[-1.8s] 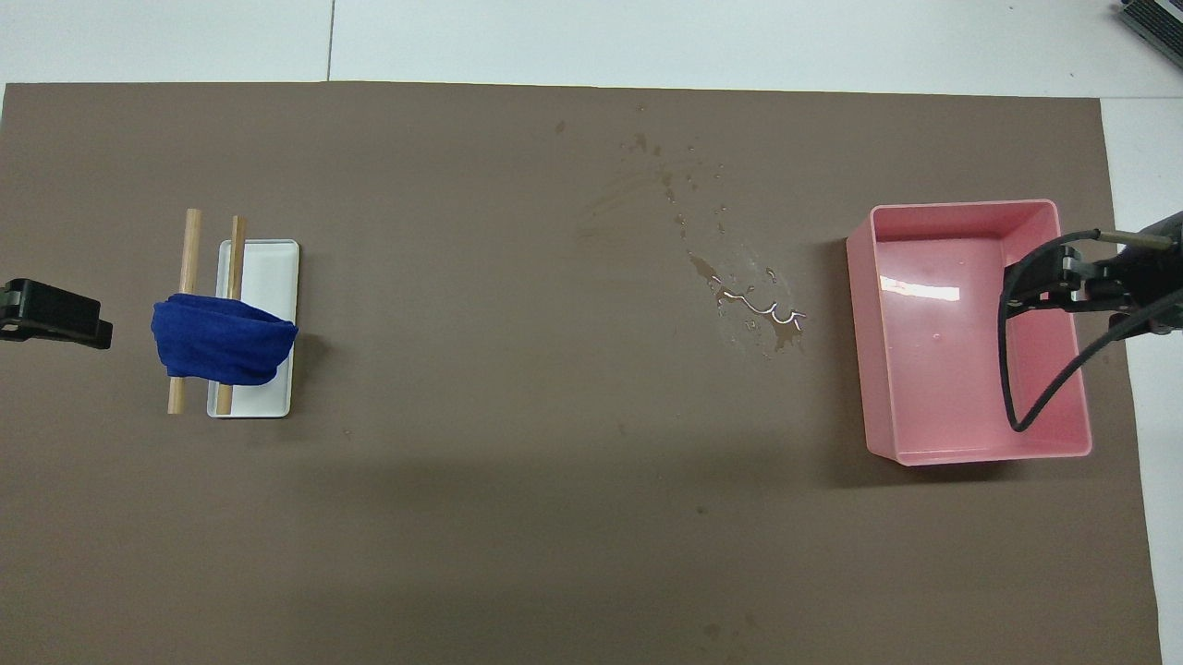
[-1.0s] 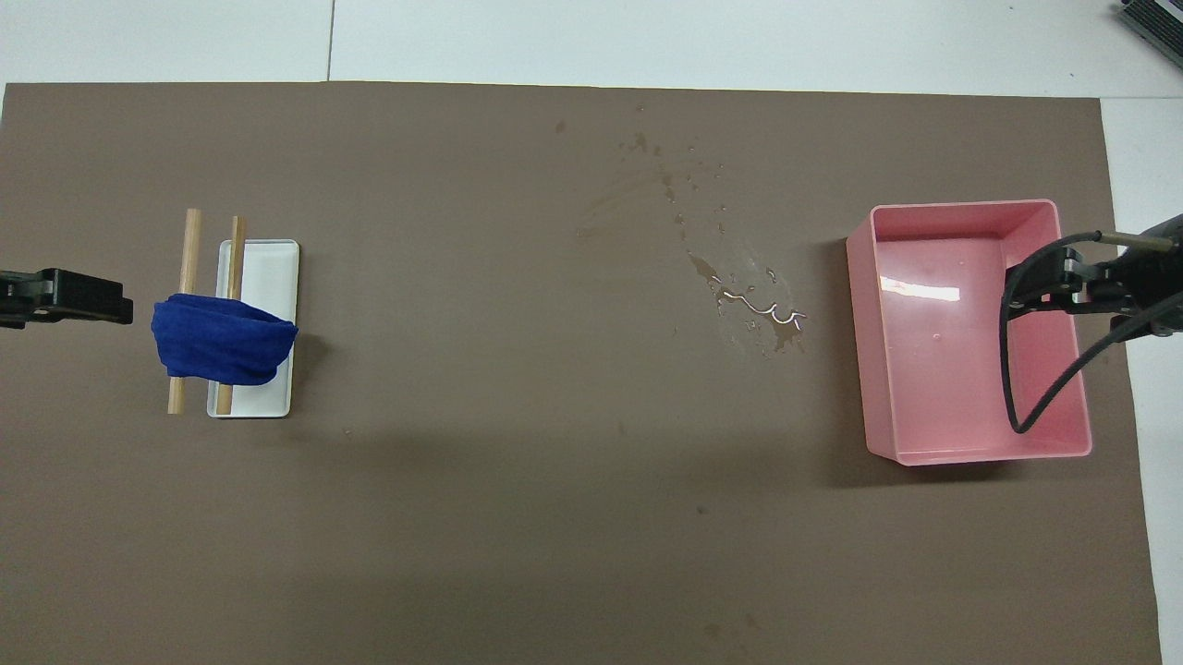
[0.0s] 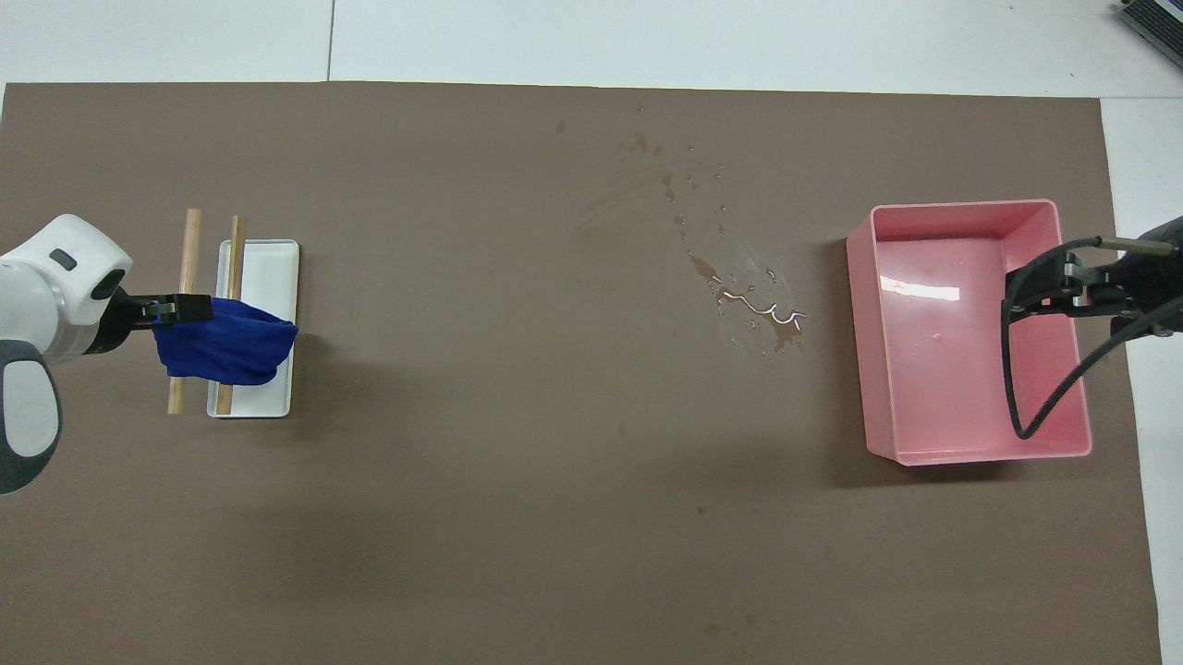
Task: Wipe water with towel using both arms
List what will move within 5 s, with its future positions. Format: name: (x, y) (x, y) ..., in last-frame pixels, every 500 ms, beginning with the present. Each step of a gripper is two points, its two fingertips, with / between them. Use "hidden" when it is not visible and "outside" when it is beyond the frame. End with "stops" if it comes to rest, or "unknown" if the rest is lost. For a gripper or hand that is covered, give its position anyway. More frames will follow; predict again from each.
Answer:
blue towel: (224, 340) (224, 340) (216, 334) (199, 338) (318, 329) (405, 318) (470, 293) (534, 285) (559, 287) (576, 288) (590, 286)
robot's left gripper: (204, 306)/(131, 314) (196, 310)/(156, 314) (178, 306)/(156, 308) (163, 302)/(147, 307) (268, 294)/(259, 310) (356, 287)/(357, 307) (422, 273)/(427, 292) (485, 267)/(493, 285) (530, 260)/(538, 279) (544, 267)/(553, 286) (548, 264)/(559, 288)
robot's right gripper: (1113, 329)/(1009, 312) (1119, 331)/(1015, 313) (1120, 333)/(1016, 314) (1121, 333)/(1017, 314) (1053, 323)/(953, 304) (891, 334)/(812, 270) (725, 337)/(689, 240) (633, 329)/(613, 233) (569, 326)/(549, 232) (556, 311)/(544, 257) (558, 288)/(553, 268)

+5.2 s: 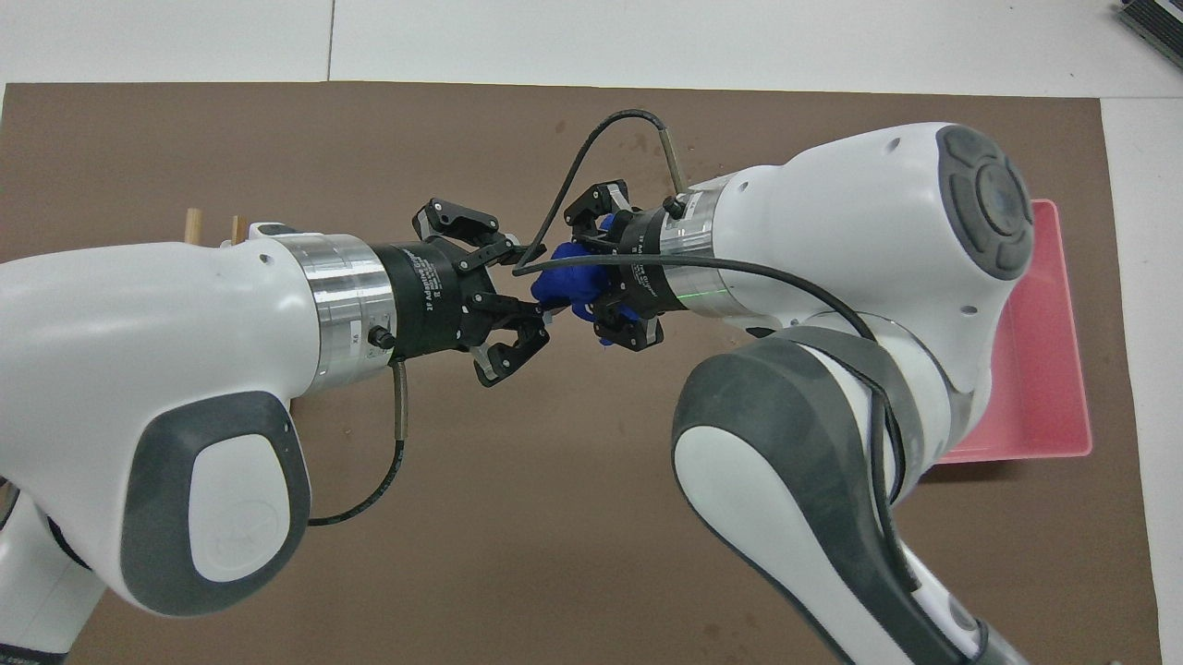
blue towel: (595, 284) (667, 280) (742, 288) (781, 319) (803, 336) (798, 328) (775, 305) (716, 281) (688, 231) (749, 252) (874, 311)
robot's left gripper: (536, 248)/(558, 297) (481, 228)/(499, 327) (341, 250)/(290, 325) (191, 306)/(87, 321) (192, 309)/(91, 309) (177, 309)/(77, 313) (172, 309)/(73, 314) (149, 319)/(44, 324) stops
robot's right gripper: (572, 286)/(567, 266) (619, 290)/(610, 273) (734, 313)/(722, 303) (790, 347)/(778, 339) (806, 360)/(794, 354) (797, 350)/(786, 343) (765, 322)/(756, 317) (698, 296)/(691, 291) (671, 244)/(663, 238) (712, 255)/(703, 249) (876, 339)/(865, 333)

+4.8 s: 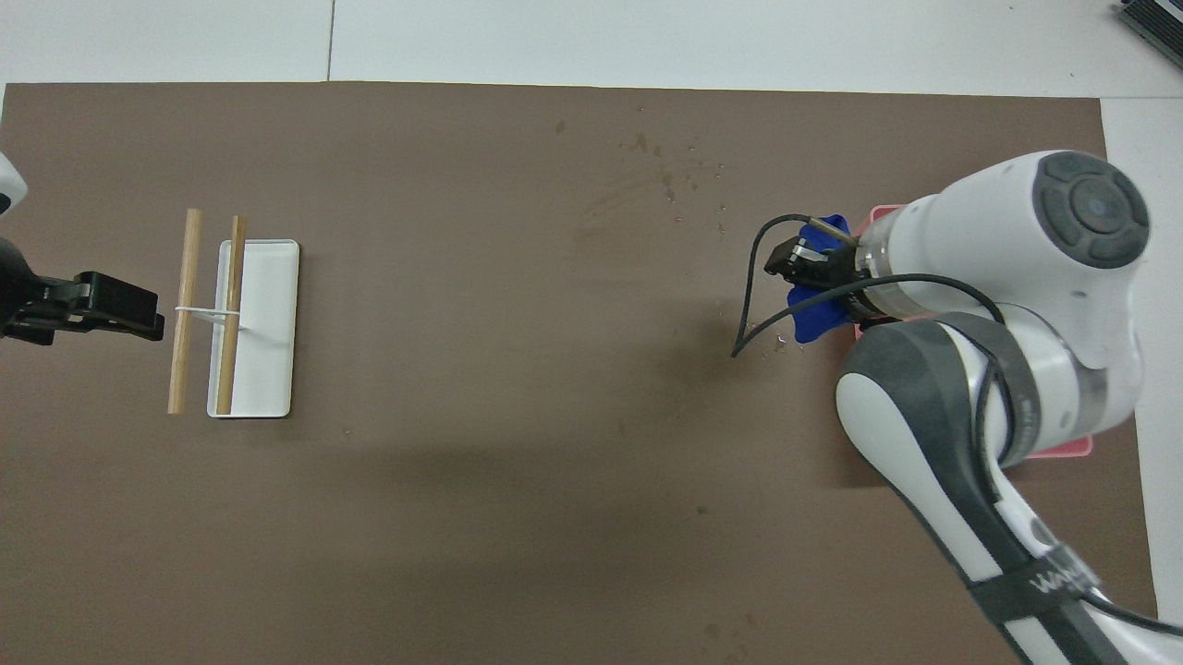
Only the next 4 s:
blue towel: (823, 279) (957, 362) (950, 401) (933, 413) stops
robot's right gripper: (815, 302)/(804, 295) (942, 384)/(931, 380) (939, 420)/(930, 417) (966, 430)/(911, 409) (1041, 370)/(955, 343) (1116, 305)/(1011, 290) (1122, 308)/(1015, 295) (1145, 327)/(1037, 310) (1136, 332)/(1028, 317)

